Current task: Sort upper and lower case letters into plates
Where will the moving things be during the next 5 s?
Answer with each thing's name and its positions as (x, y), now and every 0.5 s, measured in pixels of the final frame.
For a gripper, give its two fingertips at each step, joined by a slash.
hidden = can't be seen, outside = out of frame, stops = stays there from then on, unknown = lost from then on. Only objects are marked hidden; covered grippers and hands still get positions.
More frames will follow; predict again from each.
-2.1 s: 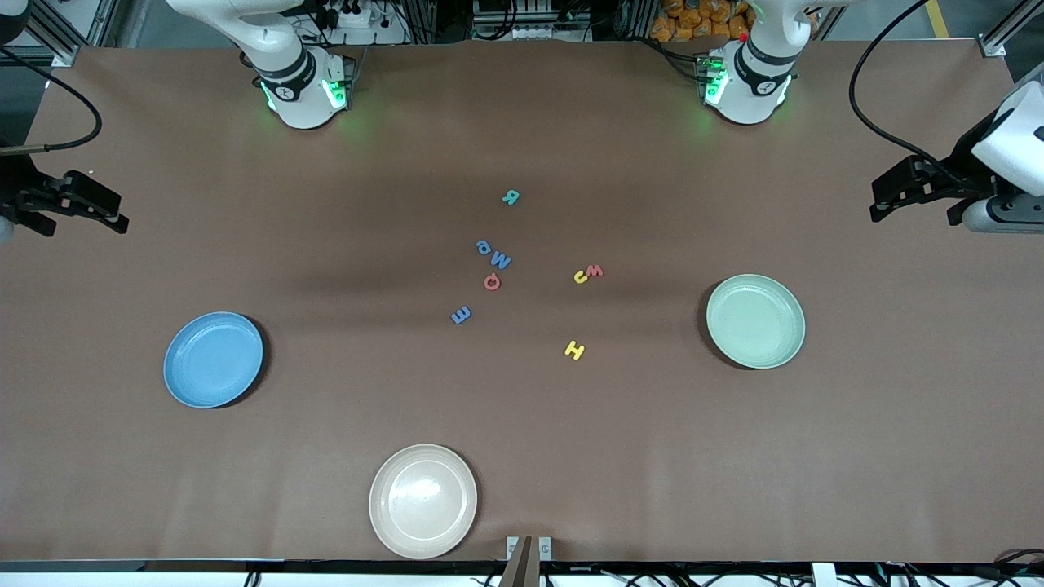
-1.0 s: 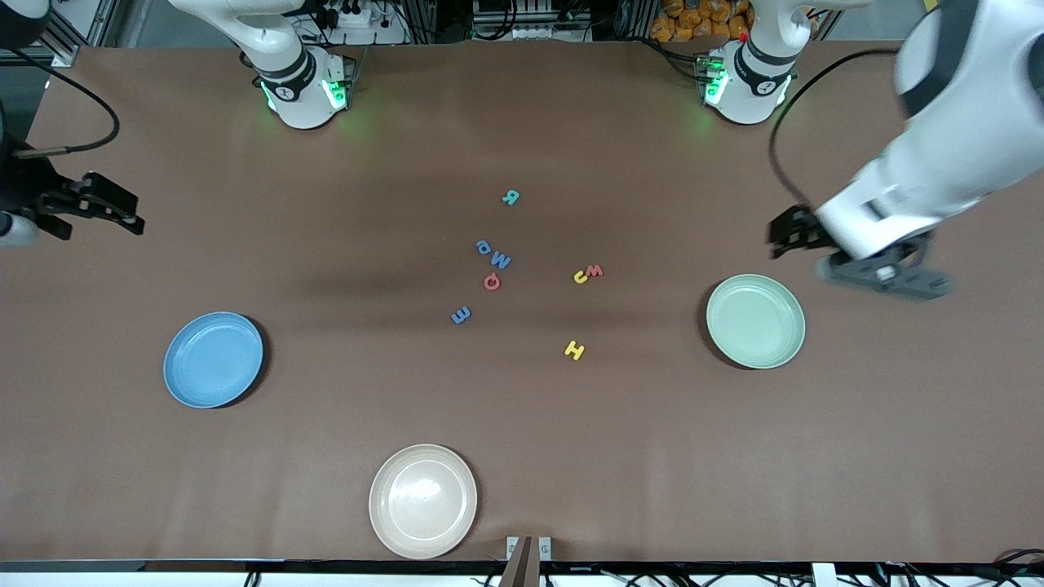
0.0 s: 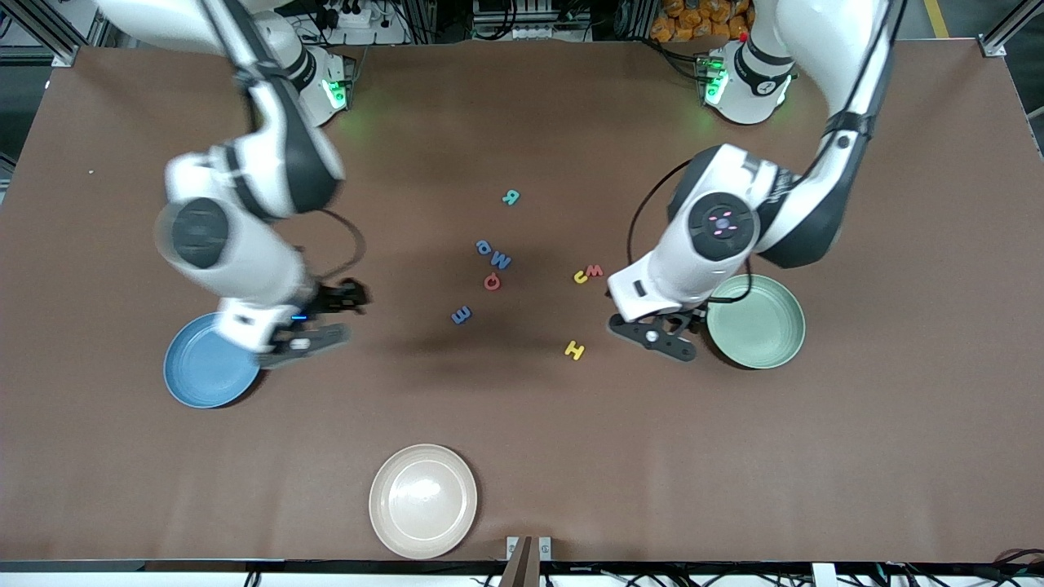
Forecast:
robot's left gripper: (621, 306)/(670, 326) (594, 317)/(641, 333) (568, 322)/(612, 335) (559, 333)/(601, 347) (559, 337)/(597, 351) (563, 339)/(594, 351) (568, 344)/(587, 351) (589, 360)/(604, 364) (674, 352)/(692, 355) (742, 339)/(759, 339) (753, 335)/(773, 333)
robot's right gripper: (306, 327)/(357, 310) (386, 331)/(430, 309) (399, 327)/(441, 305) (413, 337)/(452, 315) (441, 320)/(476, 298) (440, 319)/(476, 297) (442, 323)/(477, 301) (442, 323)/(476, 300) (450, 323)/(475, 306) (456, 322)/(470, 312) (422, 339)/(439, 330)

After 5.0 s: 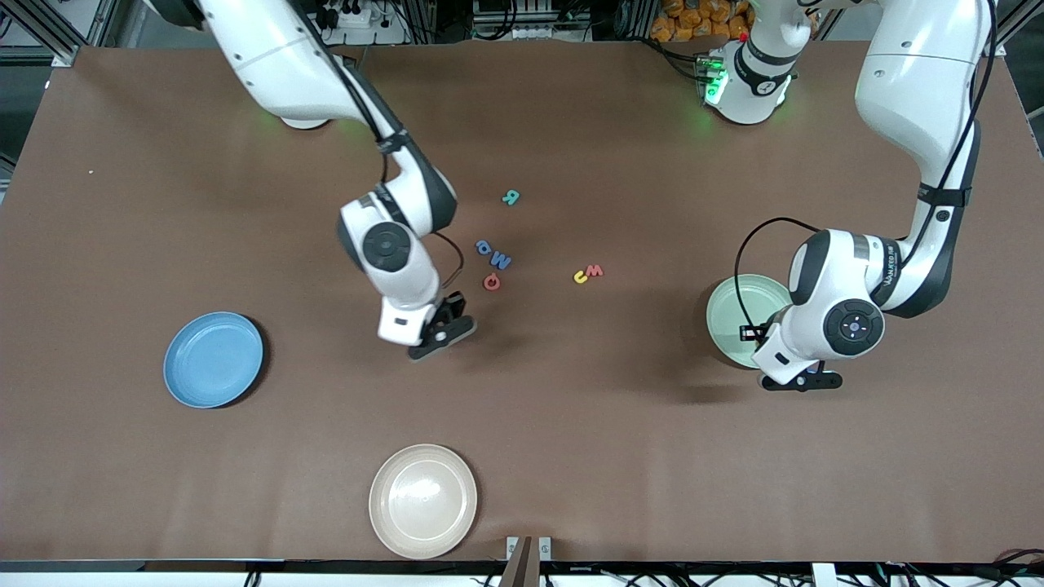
robot's left gripper: (754, 335)/(773, 334) (730, 334)/(773, 332) (639, 308)/(687, 308) (555, 280)/(602, 283) (504, 264)/(547, 274) (490, 258)/(530, 270) (481, 256)/(519, 269) stops
robot's right gripper: (429, 337)/(445, 328) (338, 350)/(357, 344) (243, 354)/(263, 347) (179, 350)/(202, 339) (194, 362)/(235, 334) (218, 356)/(258, 330) (233, 343)/(273, 322) (266, 339)/(307, 322) (282, 340)/(321, 325) (292, 337)/(332, 324) (298, 335)/(338, 323)

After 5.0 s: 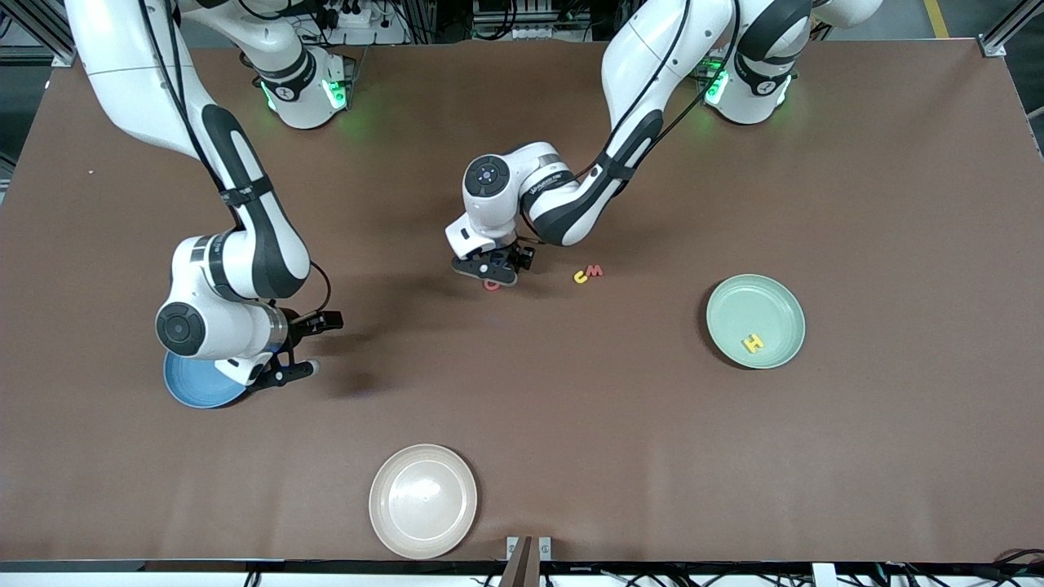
robot's left gripper: (487, 260)/(515, 268) (487, 261)/(514, 268) (489, 260)/(508, 265) (492, 265)/(508, 269) (558, 315)/(577, 316) (678, 342)/(699, 343) (744, 344)/(765, 343) (764, 335)/(786, 333) (762, 335)/(812, 329) (788, 347)/(842, 338) (807, 348)/(866, 338)
robot's right gripper: (298, 335)/(338, 323) (298, 335)/(338, 324) (298, 334)/(338, 323) (299, 336)/(339, 324) (313, 333)/(354, 323) (402, 309)/(445, 303) (476, 270)/(520, 272) (514, 262)/(554, 277) (543, 264)/(574, 289) (557, 264)/(586, 289) (561, 263)/(590, 289)

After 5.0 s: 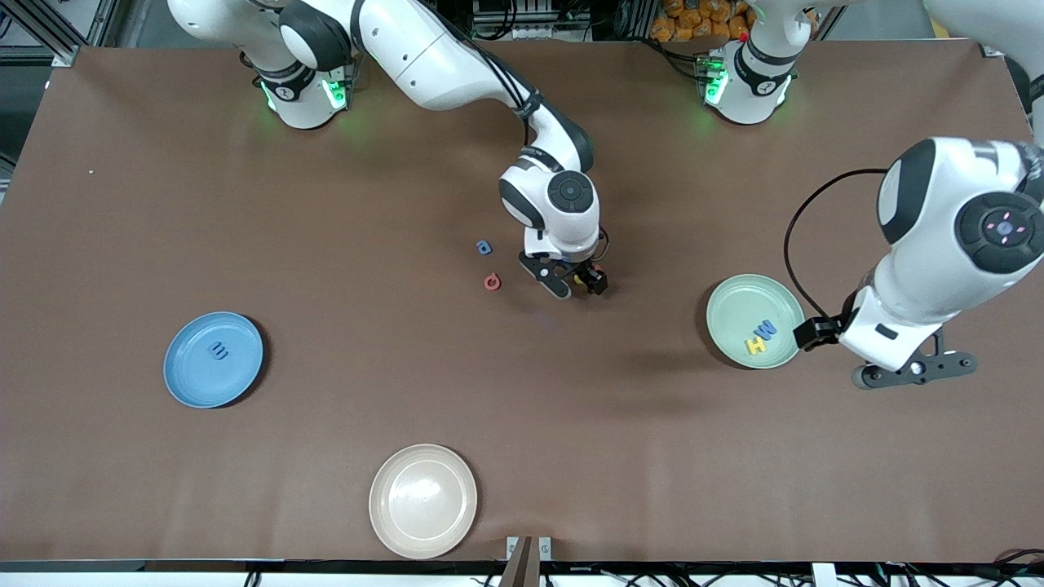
yellow lowercase u: hidden hidden (579, 284) (543, 310) hidden hidden hidden hidden (232, 349) hidden hidden
robot's left gripper: (809, 347)/(868, 337) (818, 329)/(880, 318) (807, 304)/(871, 294) (738, 289)/(799, 280) (639, 277)/(694, 268) (557, 279)/(608, 279) (495, 279)/(542, 281) (479, 276)/(522, 277) (469, 282)/(511, 283) stops
robot's right gripper: (562, 263)/(591, 289) (575, 273)/(588, 285) (577, 282)/(585, 289) (539, 305)/(549, 312) (434, 322)/(446, 327) (344, 317)/(357, 319) (242, 338)/(256, 338) (216, 344)/(229, 343) (215, 343)/(252, 337) (240, 337)/(285, 326) (246, 333)/(290, 322)

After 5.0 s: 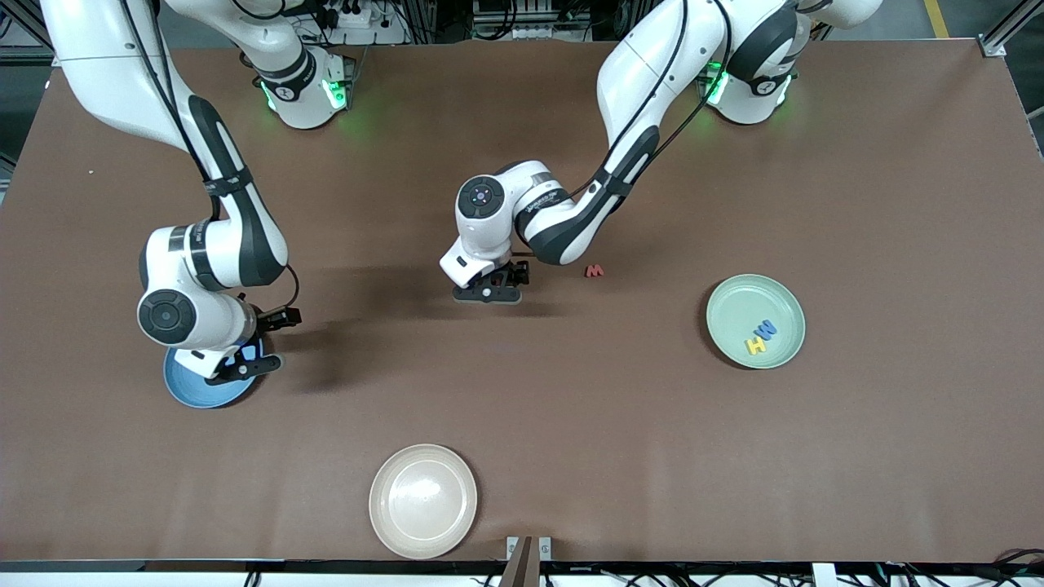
robot's left gripper: (473, 284)/(511, 285) (476, 284)/(511, 285) (479, 287)/(507, 288) (482, 286)/(499, 287) (482, 293)/(498, 294) (536, 315)/(555, 314) (642, 330)/(661, 327) (704, 332)/(723, 329) (743, 329)/(761, 325) (758, 332)/(780, 326) (766, 339)/(812, 325)
robot's right gripper: (246, 333)/(290, 322) (253, 332)/(297, 320) (259, 330)/(304, 320) (259, 330)/(304, 319) (316, 314)/(361, 310) (362, 302)/(405, 304) (429, 289)/(471, 297) (499, 274)/(539, 286) (530, 263)/(565, 284) (563, 252)/(587, 284) (579, 252)/(592, 289)

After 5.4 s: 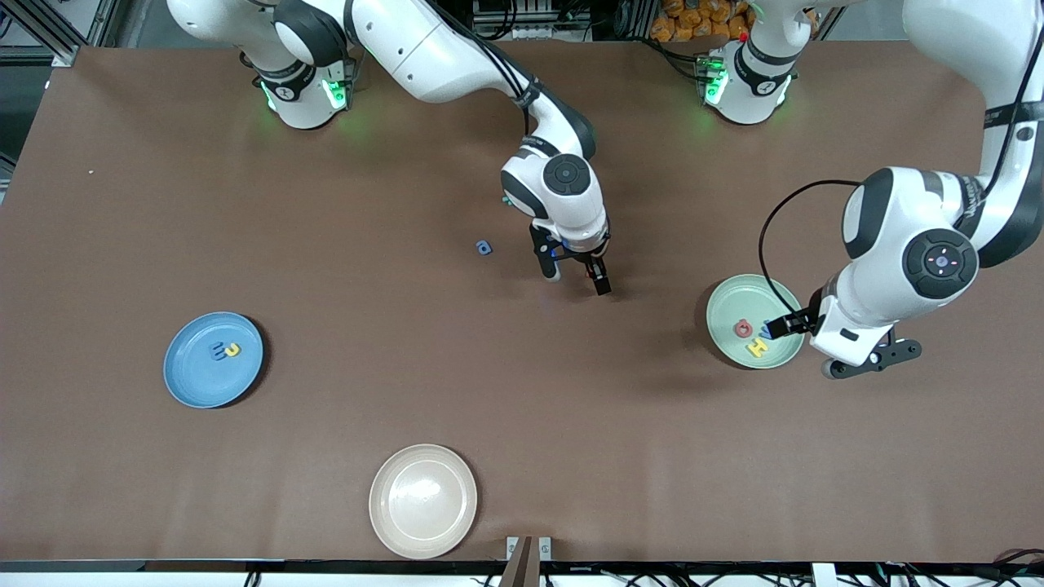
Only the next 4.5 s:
robot's left gripper: (779, 333)/(828, 318) (770, 310)/(823, 296) (759, 287)/(815, 275) (736, 270)/(795, 261) (719, 263)/(776, 255) (704, 257)/(761, 251) (687, 249)/(744, 244) (659, 235)/(715, 231) (606, 209)/(662, 209) (539, 180)/(590, 190)
robot's right gripper: (589, 253)/(602, 288) (588, 256)/(601, 290) (591, 255)/(604, 289) (593, 252)/(605, 286) (591, 252)/(603, 286) (596, 261)/(602, 279) (597, 266)/(601, 277) (556, 292)/(562, 302) (485, 316)/(493, 326) (409, 317)/(419, 325)

